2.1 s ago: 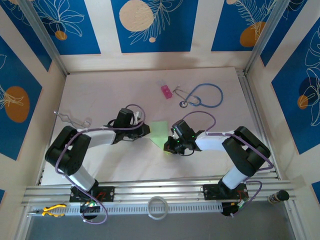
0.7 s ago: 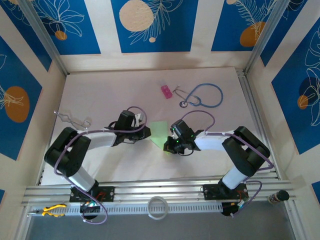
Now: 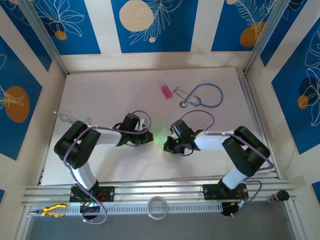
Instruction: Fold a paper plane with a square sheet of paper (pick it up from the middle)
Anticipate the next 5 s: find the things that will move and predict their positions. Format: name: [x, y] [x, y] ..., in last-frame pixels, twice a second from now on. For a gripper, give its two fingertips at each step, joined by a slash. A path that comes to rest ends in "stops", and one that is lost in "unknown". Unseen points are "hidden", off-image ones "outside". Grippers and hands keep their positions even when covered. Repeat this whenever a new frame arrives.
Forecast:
robot's left gripper: [153, 139]/[154, 139] [153, 140]/[154, 140] [153, 140]/[154, 140] [153, 140]/[154, 140] [153, 140]/[154, 140] [153, 140]/[154, 140] [153, 141]/[153, 141] [149, 137]/[151, 136] [143, 136]/[147, 134] [145, 137]/[149, 134] [145, 137]/[149, 135]
robot's right gripper: [165, 150]/[165, 150] [164, 148]/[165, 148] [159, 147]/[160, 147] [164, 150]/[165, 150] [161, 147]/[161, 147] [167, 152]/[168, 153] [170, 149]/[172, 149] [167, 142]/[171, 143] [169, 139]/[173, 141] [166, 138]/[169, 139] [166, 139]/[168, 140]

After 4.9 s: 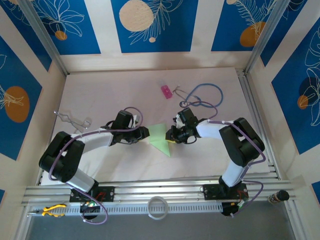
robot's left gripper: [145, 137]/[149, 135] [145, 138]/[149, 136] [145, 139]/[149, 136] [144, 139]/[149, 137] [145, 141]/[150, 138] [147, 139]/[152, 136] [148, 138]/[153, 134] [150, 137]/[154, 133] [152, 134]/[154, 133] [153, 134]/[153, 133] [149, 133]/[149, 133]
robot's right gripper: [166, 139]/[169, 140] [167, 140]/[168, 140] [166, 138]/[166, 138] [166, 138]/[166, 138] [167, 137]/[167, 137] [167, 135]/[167, 135] [167, 134]/[167, 134] [168, 133]/[168, 133] [168, 134]/[168, 134] [168, 134]/[168, 134] [173, 133]/[177, 134]

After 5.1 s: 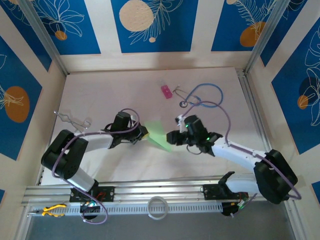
robot's left gripper: [148, 133]/[148, 132] [147, 132]/[147, 132] [147, 131]/[147, 131] [147, 131]/[147, 131] [147, 131]/[147, 131] [145, 133]/[148, 130] [141, 131]/[144, 127] [140, 131]/[144, 127] [142, 131]/[145, 129] [146, 132]/[148, 130] [148, 133]/[150, 131]
robot's right gripper: [167, 137]/[172, 136] [158, 146]/[162, 141] [159, 144]/[162, 141] [160, 144]/[162, 141] [161, 144]/[163, 142] [162, 143]/[162, 143] [161, 142]/[161, 142] [163, 143]/[163, 143] [160, 142]/[160, 142] stops

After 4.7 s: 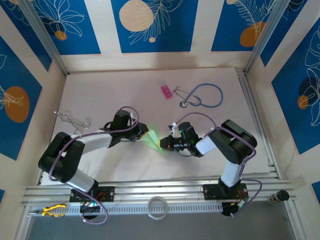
robot's left gripper: [147, 132]/[148, 130] [150, 134]/[151, 133] [151, 136]/[152, 135] [150, 138]/[150, 138] [149, 139]/[150, 138] [149, 139]/[149, 139] stops

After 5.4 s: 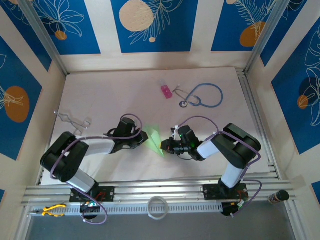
robot's left gripper: [147, 139]/[148, 138] [153, 136]/[154, 136] [154, 137]/[155, 136] stops
robot's right gripper: [160, 146]/[160, 146] [160, 146]/[160, 146] [160, 146]/[160, 146] [160, 146]/[160, 146] [160, 146]/[160, 146] [160, 146]/[160, 146] [161, 149]/[162, 150] [161, 150]/[162, 151] [162, 154]/[164, 154] [163, 155]/[164, 155] [164, 157]/[164, 157]

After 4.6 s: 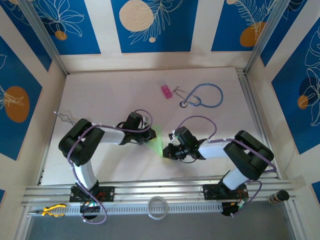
robot's right gripper: [163, 155]/[164, 155] [164, 157]/[164, 157] [163, 157]/[165, 157] [164, 150]/[164, 150] [156, 148]/[156, 148] [158, 153]/[158, 153] [162, 157]/[162, 157] [163, 154]/[163, 154] [159, 145]/[159, 145] [160, 147]/[160, 147] [160, 147]/[160, 147]

